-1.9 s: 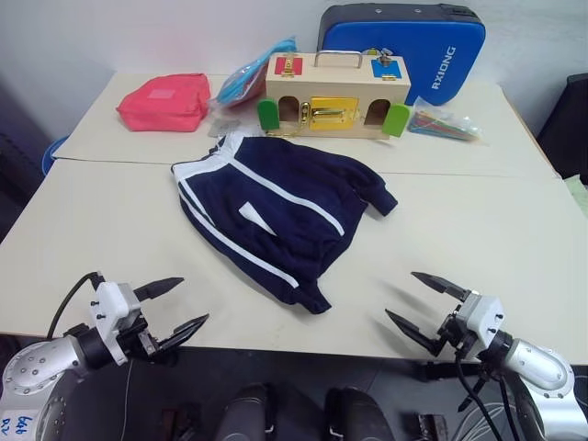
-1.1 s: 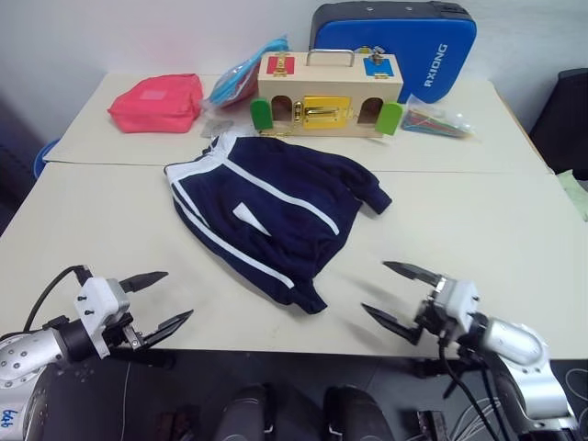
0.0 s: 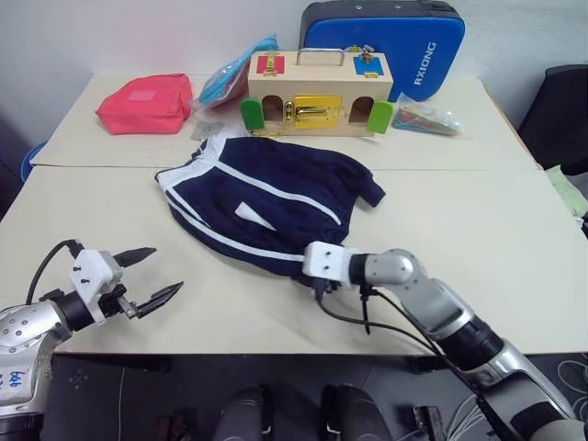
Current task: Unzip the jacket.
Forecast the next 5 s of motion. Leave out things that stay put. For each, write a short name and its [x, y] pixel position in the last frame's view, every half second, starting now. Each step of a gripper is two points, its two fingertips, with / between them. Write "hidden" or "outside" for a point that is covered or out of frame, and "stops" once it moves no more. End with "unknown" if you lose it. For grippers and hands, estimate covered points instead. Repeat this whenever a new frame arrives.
navy jacket with white trim: [271, 204] [279, 203] [280, 205] [286, 205] [293, 205] [304, 215] [307, 225] [311, 235] [316, 248] [315, 261] [311, 266]
paper hang tags: [213, 130] [215, 136] [214, 138] [215, 143] [216, 151] [210, 166] [209, 175] [209, 183] [209, 190] [211, 201] [212, 208]
left gripper: [157, 249]/[184, 281] [168, 243]/[194, 276] [171, 254]/[196, 287] [177, 252]/[202, 286] [184, 245]/[208, 281] [201, 244]/[221, 282] [215, 247]/[232, 283] [230, 249]/[243, 283] [230, 260]/[237, 277] [214, 284]/[216, 290] [207, 291]/[210, 315]
right gripper: [299, 269]/[297, 275] [333, 261]/[330, 268] [356, 236]/[344, 272] [363, 241]/[353, 272] [366, 256]/[361, 269] [381, 265]/[379, 275] [377, 249]/[374, 269] [373, 232]/[369, 263] [390, 246]/[388, 264] [403, 277]/[402, 284] [414, 294]/[414, 327]

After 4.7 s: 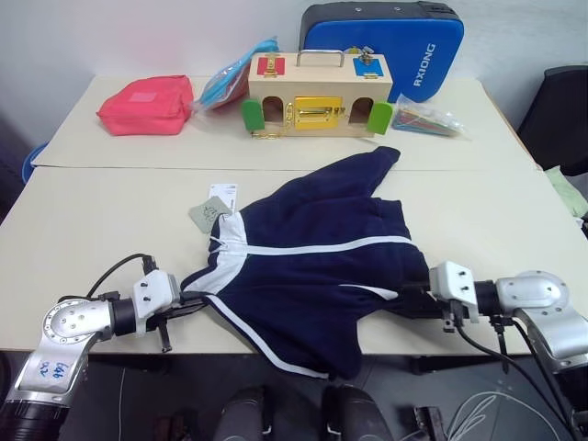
navy jacket with white trim: [312, 266] [311, 266] [312, 266] [313, 267] [314, 268] [317, 268] [320, 269] stops
paper hang tags: [213, 208] [211, 208] [214, 207] [215, 206] [217, 206] [221, 205] [227, 204] [245, 197] [250, 196] [255, 197] [260, 198]
left gripper: [206, 295]/[208, 301] [208, 289]/[211, 323] [187, 277]/[198, 306] [160, 260]/[181, 284] [134, 244]/[164, 263] [174, 213]/[188, 219] [212, 197]/[212, 201] [235, 206]/[233, 210] [239, 203]/[237, 208] [248, 205]/[246, 210] [257, 207]/[255, 212]
right gripper: [403, 288]/[402, 296] [422, 298]/[422, 347] [408, 277]/[407, 327] [398, 255]/[396, 305] [388, 232]/[385, 283] [376, 229]/[370, 280] [378, 230]/[369, 276] [396, 231]/[374, 266] [398, 233]/[376, 269] stops

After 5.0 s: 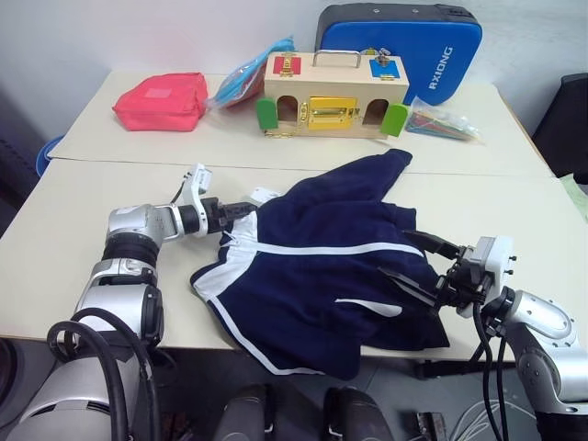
navy jacket with white trim: [322, 270] [322, 270] [314, 269] [304, 267] [294, 265] [292, 265] [283, 264] [287, 266] [292, 270] stops
paper hang tags: [260, 198] [263, 201] [248, 199] [229, 197] [210, 196] [217, 198] [201, 186] [211, 193] [238, 231] [241, 238] [242, 238]
left gripper: [257, 207]/[255, 212] [254, 212]/[252, 220] [239, 207]/[237, 214] [222, 204]/[220, 209] [205, 200]/[203, 205] [207, 211]/[204, 217] [189, 190]/[187, 197] [209, 203]/[206, 212] [228, 244]/[231, 264] [204, 234]/[214, 258] [215, 210]/[210, 217]
right gripper: [401, 232]/[378, 267] [402, 228]/[378, 264] [401, 230]/[377, 267] [399, 233]/[375, 270] [398, 235]/[374, 274] [392, 227]/[368, 268] [395, 236]/[370, 277] stops

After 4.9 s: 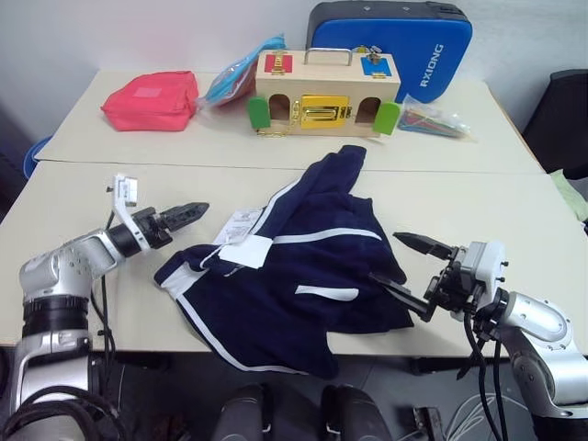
navy jacket with white trim: [295, 270] [292, 270] [292, 270] [294, 270] [293, 269] [286, 267] [275, 265] [269, 265] [270, 264] [267, 264] [265, 264]
paper hang tags: [243, 238] [239, 239] [244, 233] [256, 268] [257, 282] [250, 280] [239, 275] [233, 273] [232, 271] [230, 273] [228, 278]
left gripper: [210, 205]/[205, 212] [235, 230]/[230, 234] [231, 228]/[228, 232] [241, 262]/[239, 266] [238, 261]/[239, 286] [214, 236]/[221, 274] [185, 218]/[203, 250] [177, 231]/[189, 270] [184, 240]/[193, 281] [191, 239]/[198, 280] [196, 241]/[201, 282]
right gripper: [392, 233]/[369, 274] [392, 236]/[367, 274] [391, 235]/[367, 274] [390, 236]/[367, 275] [390, 237]/[367, 275] [380, 233]/[358, 274] [360, 225]/[341, 269] [299, 236]/[287, 283] [236, 245]/[228, 284] [227, 246]/[217, 273] [228, 252]/[219, 273]

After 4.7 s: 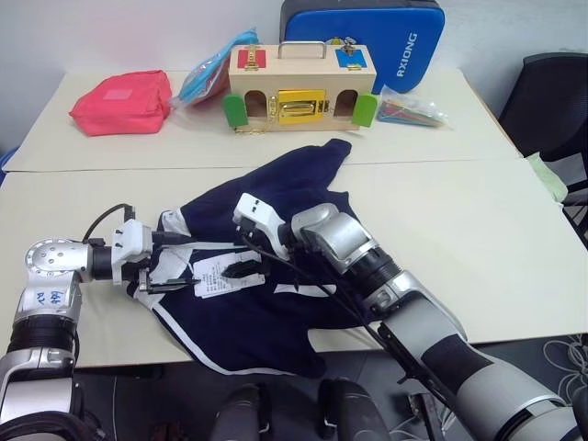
paper hang tags: [229, 274] [227, 281] [226, 285] [227, 285] [228, 284] [229, 282] [229, 281] [241, 272] [267, 253] [277, 241] [257, 250]
left gripper: [197, 240]/[202, 281] [195, 242]/[201, 283] [194, 244]/[198, 285] [192, 246]/[193, 288] [189, 248]/[188, 291] [190, 244]/[190, 287] [190, 238]/[192, 281] [192, 236]/[194, 277] [188, 240]/[197, 278] [183, 243]/[193, 283] [179, 243]/[185, 283]
right gripper: [231, 248]/[220, 275] [226, 254]/[219, 271] [224, 257]/[217, 272] [225, 257]/[217, 278] [227, 257]/[216, 285] [227, 259]/[217, 282] [229, 260]/[221, 274] [239, 257]/[233, 265] [265, 242]/[262, 246] [276, 233]/[274, 236] [255, 245]/[252, 248]

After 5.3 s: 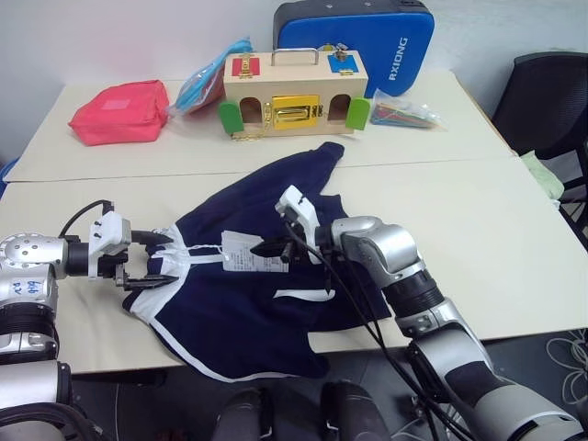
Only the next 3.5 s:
paper hang tags: [254, 252] [255, 253] [263, 253] [280, 248] [352, 220] [430, 212] [440, 221] [429, 240]
left gripper: [175, 241]/[179, 278] [173, 248]/[177, 269] [168, 251]/[174, 271] [165, 252]/[172, 273] [164, 254]/[171, 274] [164, 256]/[172, 275] [142, 261]/[153, 289] [112, 268]/[129, 308]
right gripper: [252, 248]/[249, 251] [253, 249]/[250, 252] [261, 247]/[259, 250] [279, 239]/[277, 242] [355, 212]/[353, 215] [431, 204]/[429, 207] [456, 218]/[451, 228] [465, 244]/[454, 266]

